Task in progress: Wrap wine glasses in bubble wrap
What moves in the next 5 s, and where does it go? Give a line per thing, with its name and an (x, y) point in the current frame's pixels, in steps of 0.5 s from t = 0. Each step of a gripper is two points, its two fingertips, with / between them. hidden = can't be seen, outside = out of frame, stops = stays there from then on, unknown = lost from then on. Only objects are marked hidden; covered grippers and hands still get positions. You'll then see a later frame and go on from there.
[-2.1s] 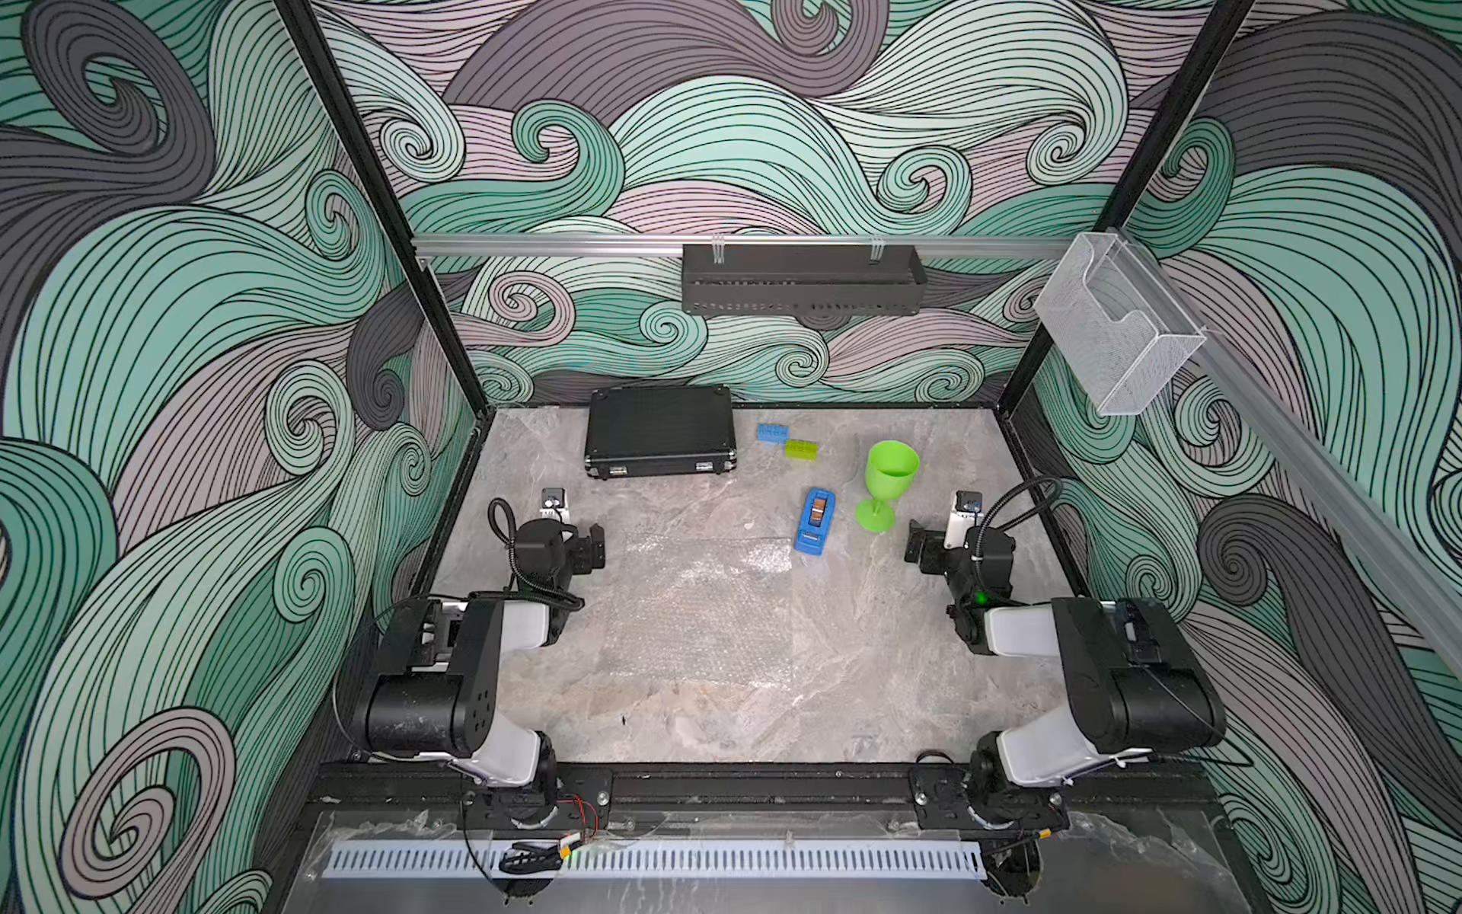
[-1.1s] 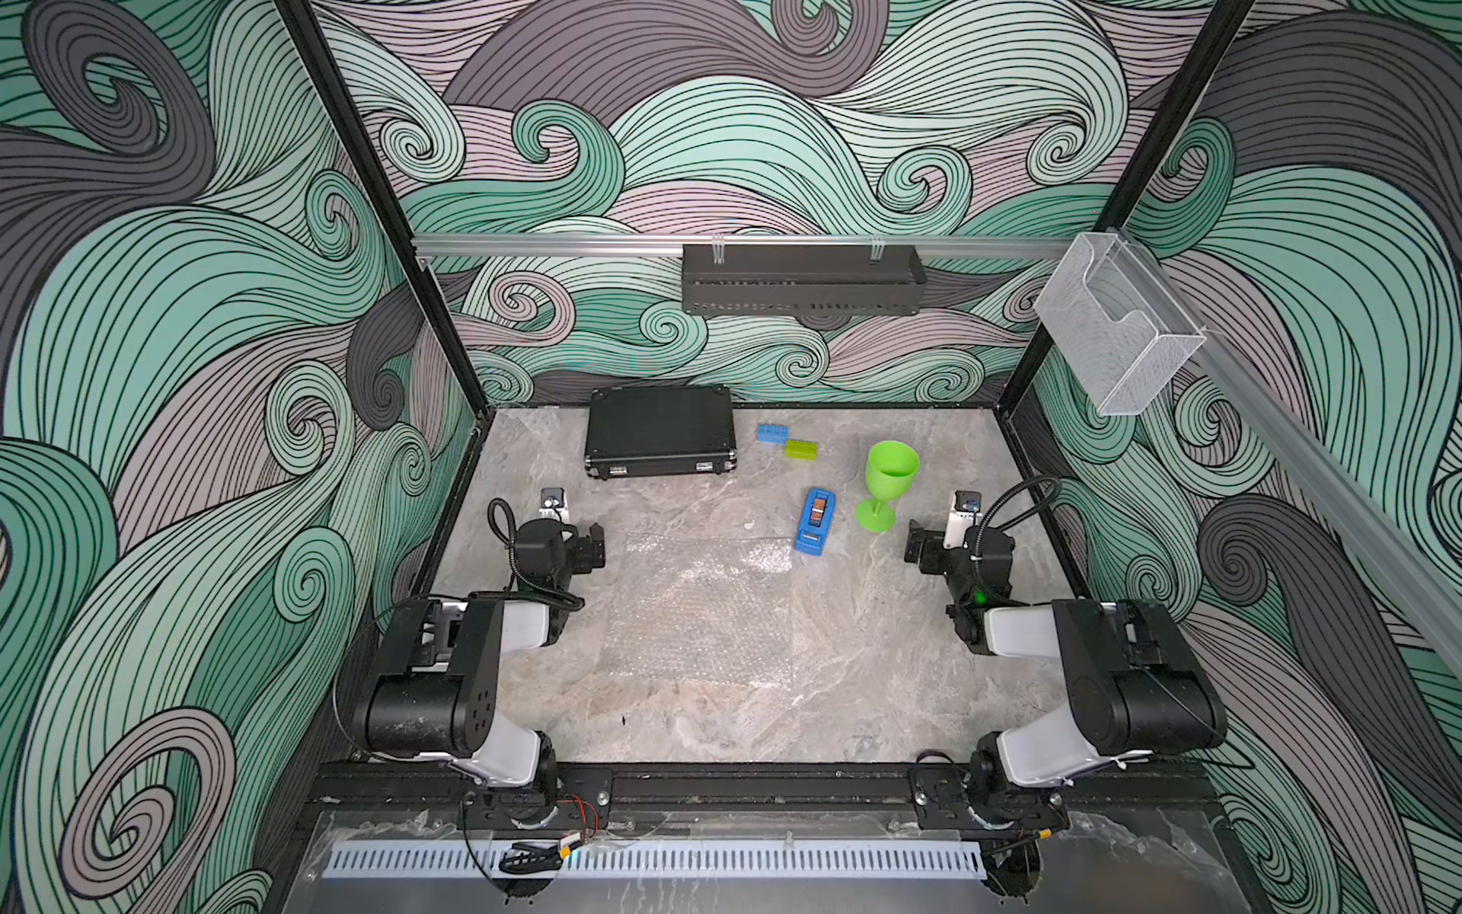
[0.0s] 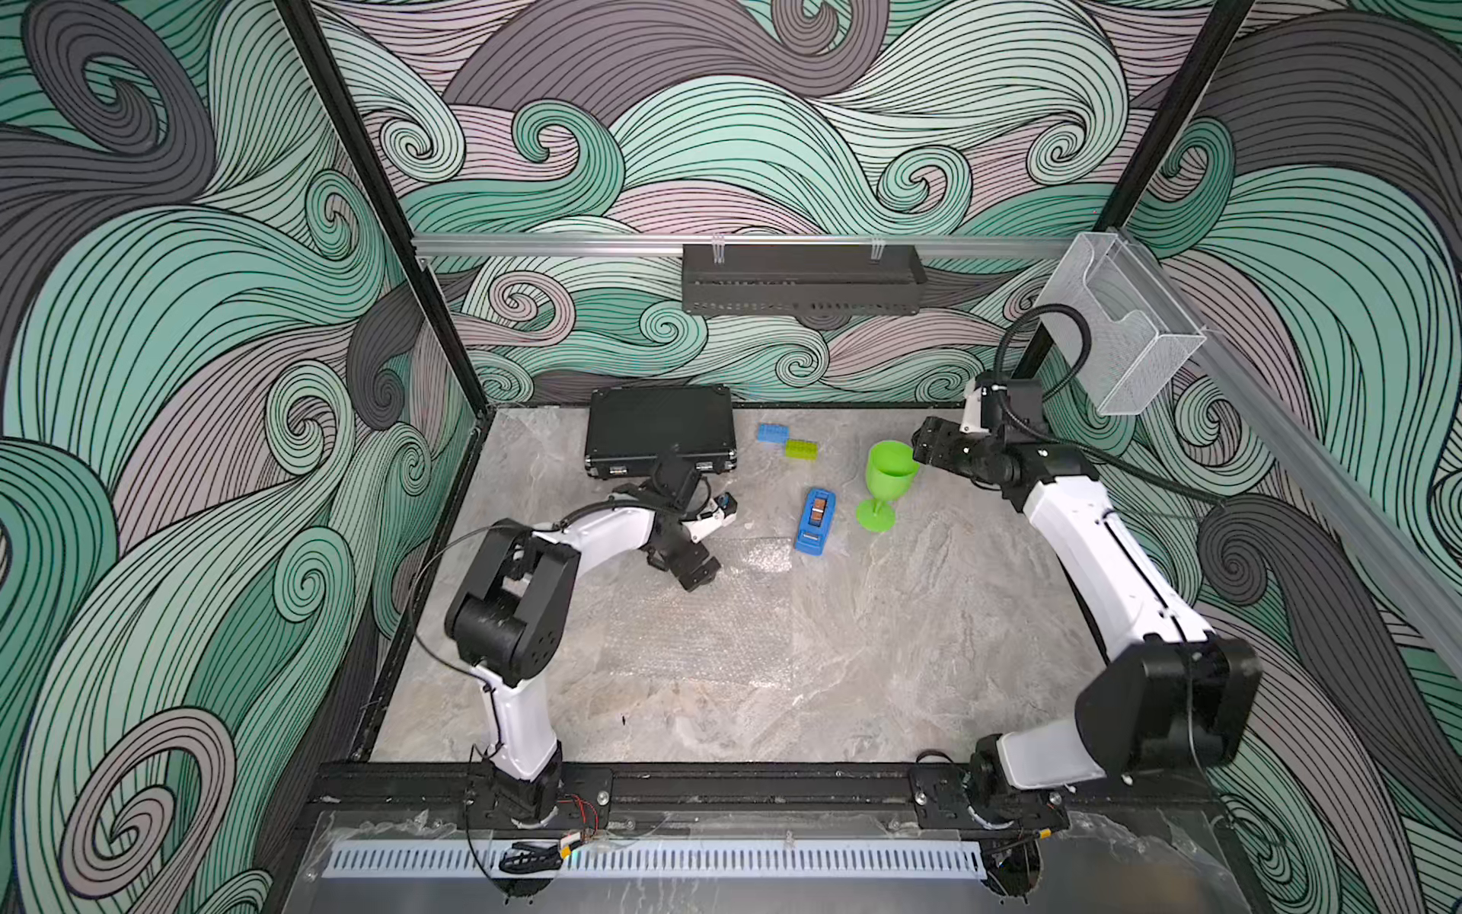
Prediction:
green plastic wine glass: (886, 482) (882, 483) (869, 486) (840, 489) (802, 512) (768, 534) (748, 548) (720, 568) stops
robot's left gripper: (682, 537)/(711, 577) (681, 499)/(712, 536) (699, 462)/(734, 502) (737, 504)/(758, 536) (743, 550)/(752, 566) (747, 569)/(748, 571) (735, 579)/(737, 579) (718, 599)/(720, 598) (699, 591)/(726, 579) (668, 525)/(705, 510) (656, 571)/(673, 564)
robot's right gripper: (914, 438)/(957, 452) (890, 465)/(922, 475) (912, 472)/(914, 472) (858, 480)/(859, 480) (793, 510)/(795, 511) (790, 509)/(797, 511) (807, 511)/(833, 521) (783, 570)/(806, 580) (776, 573)/(800, 581) (731, 568)/(753, 572) (714, 597)/(730, 599)

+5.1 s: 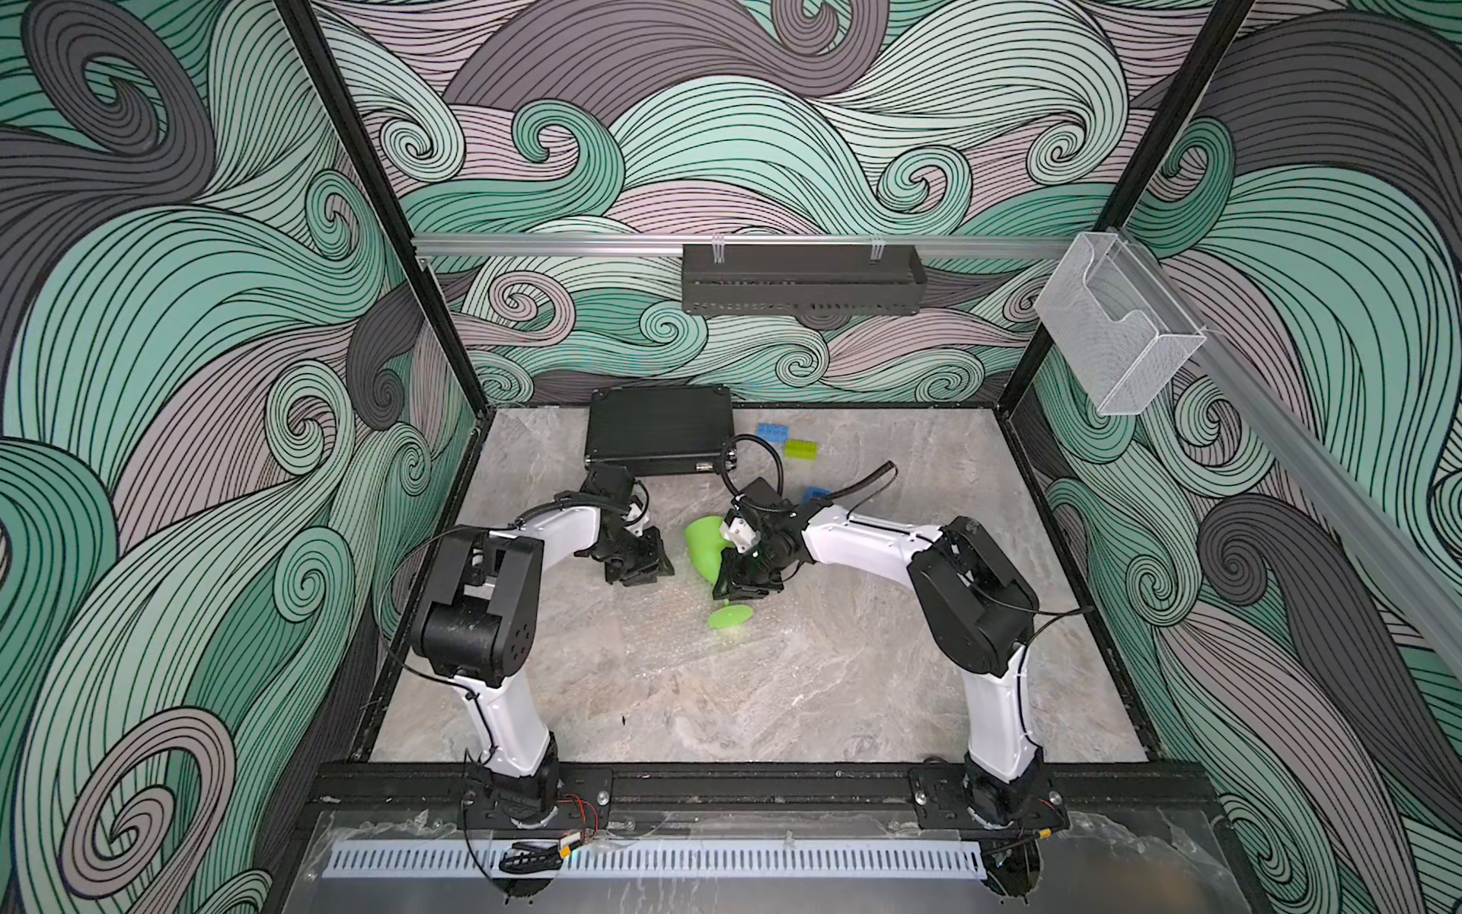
robot's left gripper: (657, 577)/(672, 570) (657, 565)/(671, 559) (658, 565)/(671, 559) (659, 565)/(672, 560) (655, 564)/(673, 557) (666, 549)/(700, 534) (684, 560)/(717, 544) stops
robot's right gripper: (715, 596)/(726, 597) (727, 600)/(732, 600) (720, 612)/(725, 612) (714, 610)/(725, 613) (736, 587)/(758, 593) (772, 580)/(796, 587) (753, 590)/(772, 598) (746, 576)/(760, 586) (764, 593)/(781, 608) (741, 565)/(750, 575) (754, 572)/(755, 573)

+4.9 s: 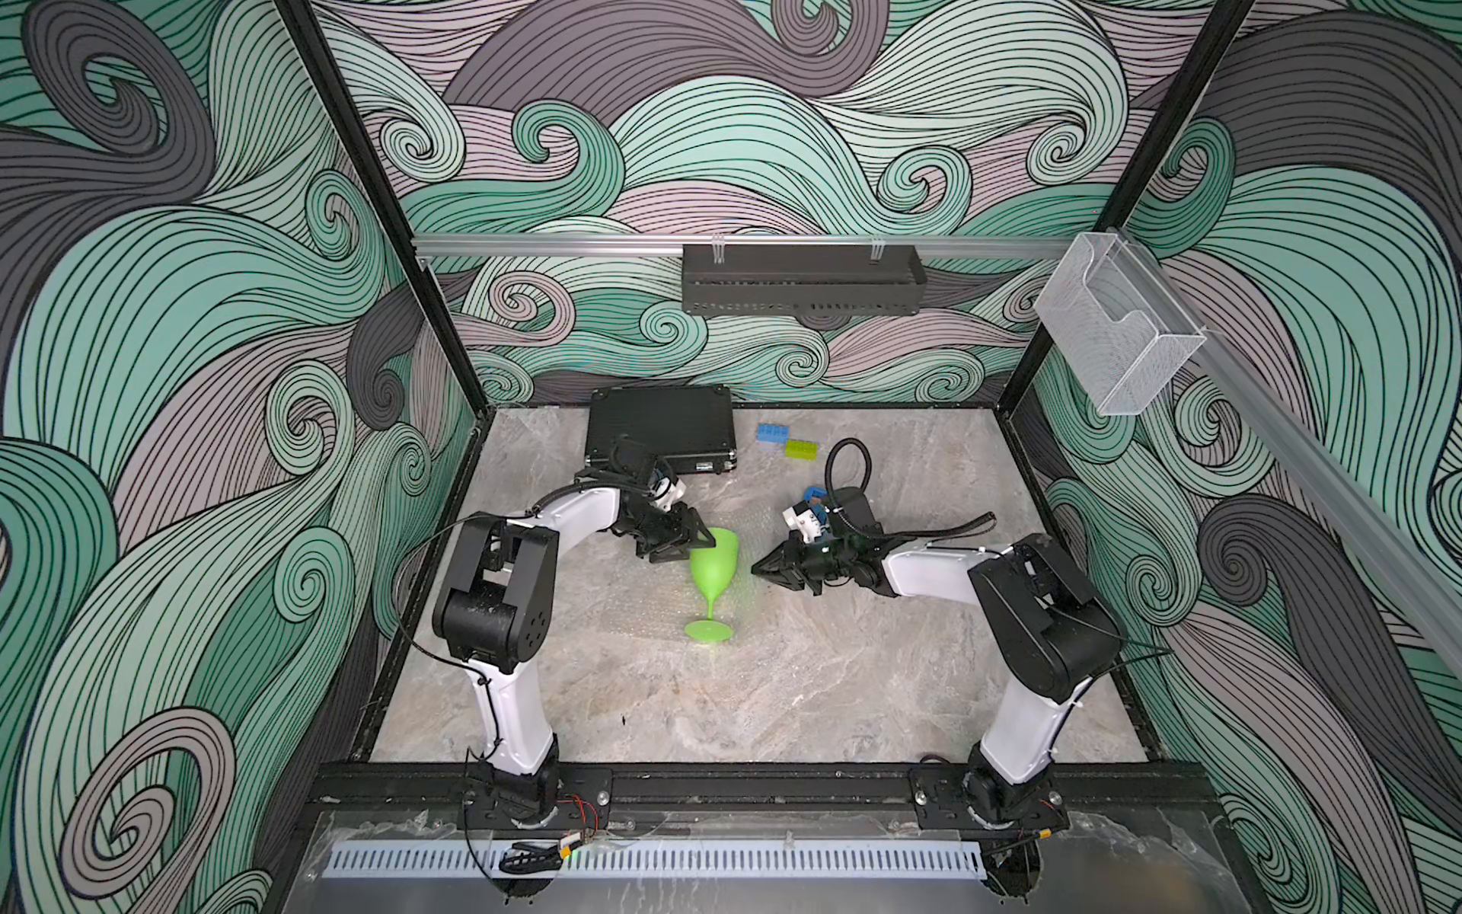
robot's left gripper: (689, 554)/(713, 545) (681, 560)/(718, 543) (686, 560)/(722, 541) (691, 560)/(713, 548) (694, 556)/(712, 547) (696, 556)/(713, 548) (692, 579)/(712, 570) (687, 597)/(699, 592) (627, 543)/(662, 530) (647, 550)/(663, 544) (665, 548)/(666, 548)
robot's right gripper: (752, 570)/(754, 572) (731, 558)/(732, 559) (710, 561)/(714, 564) (702, 559)/(711, 564) (735, 536)/(760, 552) (716, 532)/(747, 550) stops

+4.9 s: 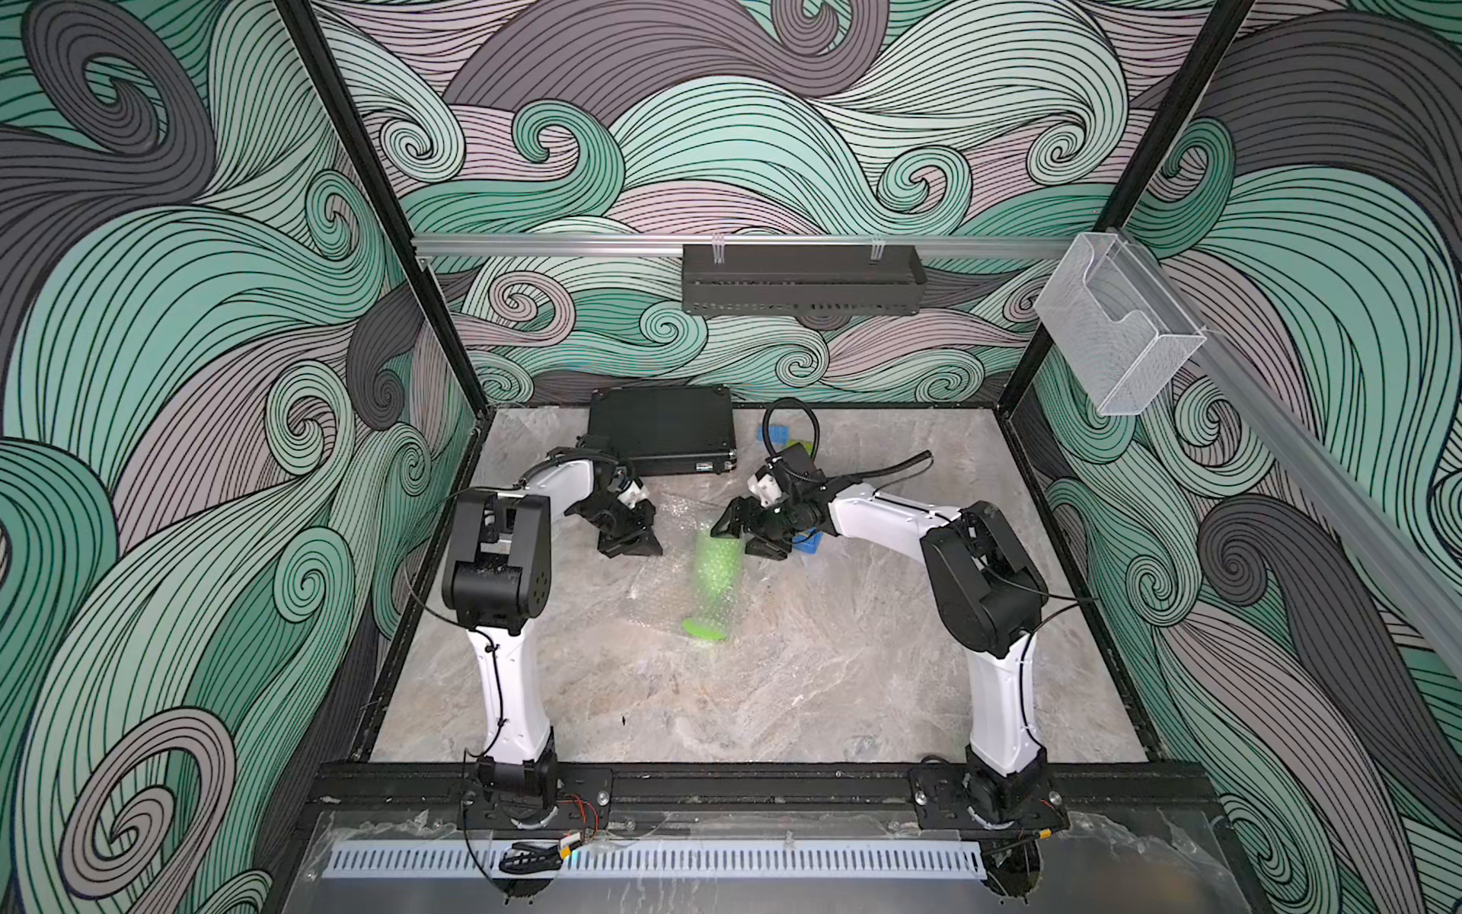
clear bubble wrap sheet: (681, 569) (696, 571) (711, 574) (723, 578) stops
robot's left gripper: (661, 552)/(662, 552) (688, 537)/(689, 537) (710, 547)/(711, 546) (722, 557)/(733, 550) (728, 554)/(740, 547) (728, 553)/(740, 546) (728, 552)/(742, 543) (702, 550)/(733, 537) stops
robot's right gripper: (714, 534)/(744, 550) (712, 535)/(743, 551) (711, 537)/(742, 552) (722, 537)/(754, 554) (745, 548)/(766, 561) (726, 567)/(736, 574) (733, 571)/(734, 571) (732, 568)/(732, 568) (731, 567)/(731, 568) (728, 569)/(739, 576) (713, 598)/(716, 600)

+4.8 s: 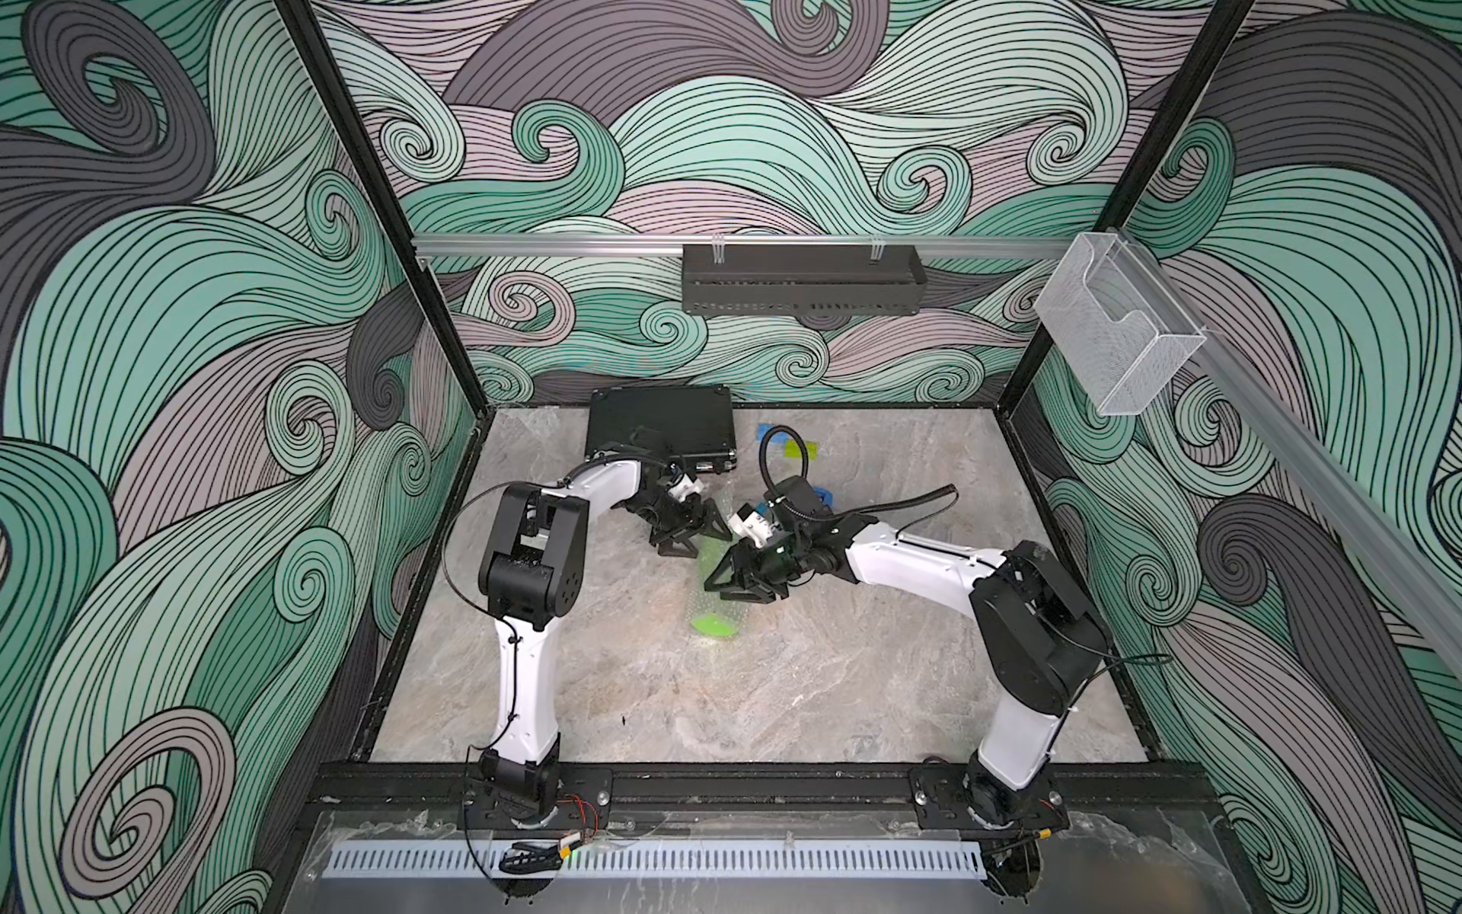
robot's right gripper: (707, 587)/(721, 595) (726, 607)/(728, 608) (794, 533)/(810, 546) (818, 516)/(827, 528) (813, 516)/(820, 526) (805, 510)/(812, 520) (799, 512)/(805, 523) (799, 516)/(801, 519) (799, 509)/(799, 509) (802, 510)/(802, 511) (806, 498)/(806, 499)

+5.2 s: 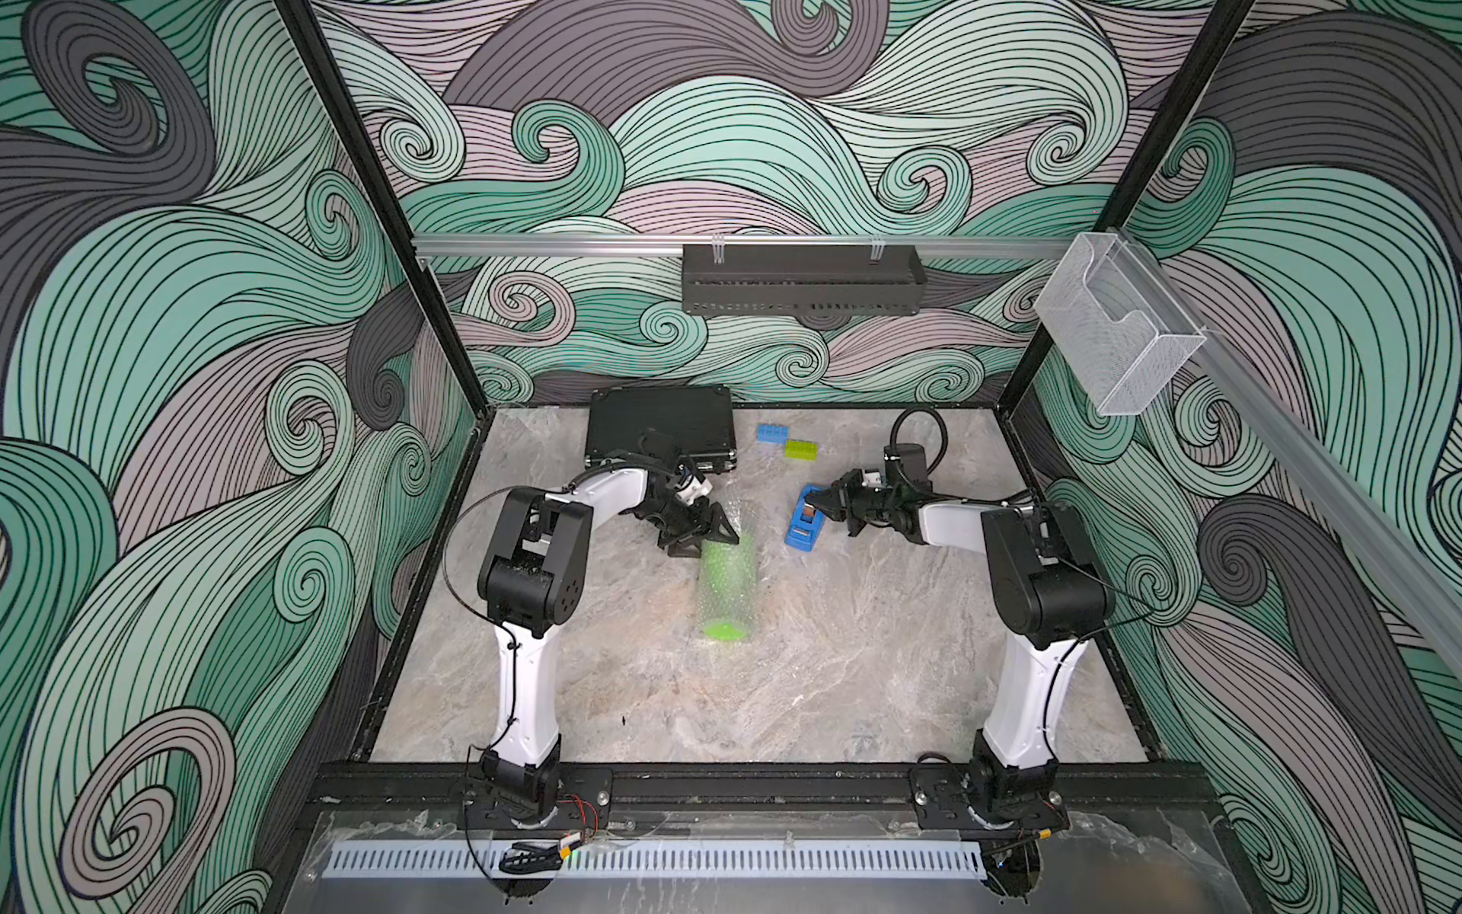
robot's right gripper: (806, 497)/(806, 498) (805, 488)/(805, 488) (804, 488)/(804, 489) (800, 490)/(801, 491) (797, 490)/(797, 491) (797, 492)/(797, 493) (800, 492)/(800, 493) (803, 492)/(803, 493) (809, 480)/(809, 481) (786, 504)/(786, 505) (785, 523)/(785, 524)

